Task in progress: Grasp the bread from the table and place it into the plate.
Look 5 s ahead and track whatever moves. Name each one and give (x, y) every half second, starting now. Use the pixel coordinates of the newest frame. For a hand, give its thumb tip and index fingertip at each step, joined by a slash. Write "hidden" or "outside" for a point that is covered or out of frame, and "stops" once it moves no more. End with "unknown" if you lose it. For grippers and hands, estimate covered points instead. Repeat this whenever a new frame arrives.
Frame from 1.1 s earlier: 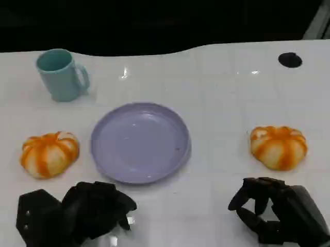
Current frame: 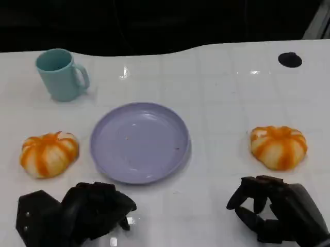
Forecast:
orange striped bread: (278, 147) (278, 147) (278, 147) (278, 147) (278, 147) (278, 147) (278, 145) (273, 137) (262, 130) (222, 127) (182, 130)
right robot hand: (236, 208)/(228, 208) (238, 202)/(227, 184) (245, 191)/(232, 148) (265, 179)/(252, 127) (272, 172)/(260, 121) (273, 174)/(260, 126) (269, 169)/(258, 131) (263, 160)/(257, 140) (252, 152)/(249, 147) (217, 149)/(214, 146) (180, 155)/(175, 149)

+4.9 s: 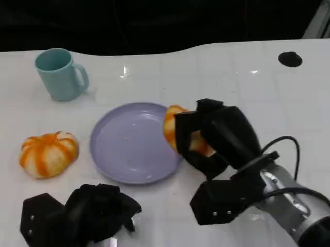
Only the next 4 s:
orange striped bread: (187, 132) (163, 123) (140, 114) (133, 106) (126, 135) (124, 140) stops
right robot hand: (184, 154)/(180, 151) (163, 156)/(152, 139) (142, 159)/(124, 126) (137, 165)/(117, 116) (145, 164)/(126, 111) (147, 164)/(128, 118) (177, 175)/(159, 134) (212, 188)/(199, 176) (240, 209)/(232, 208)

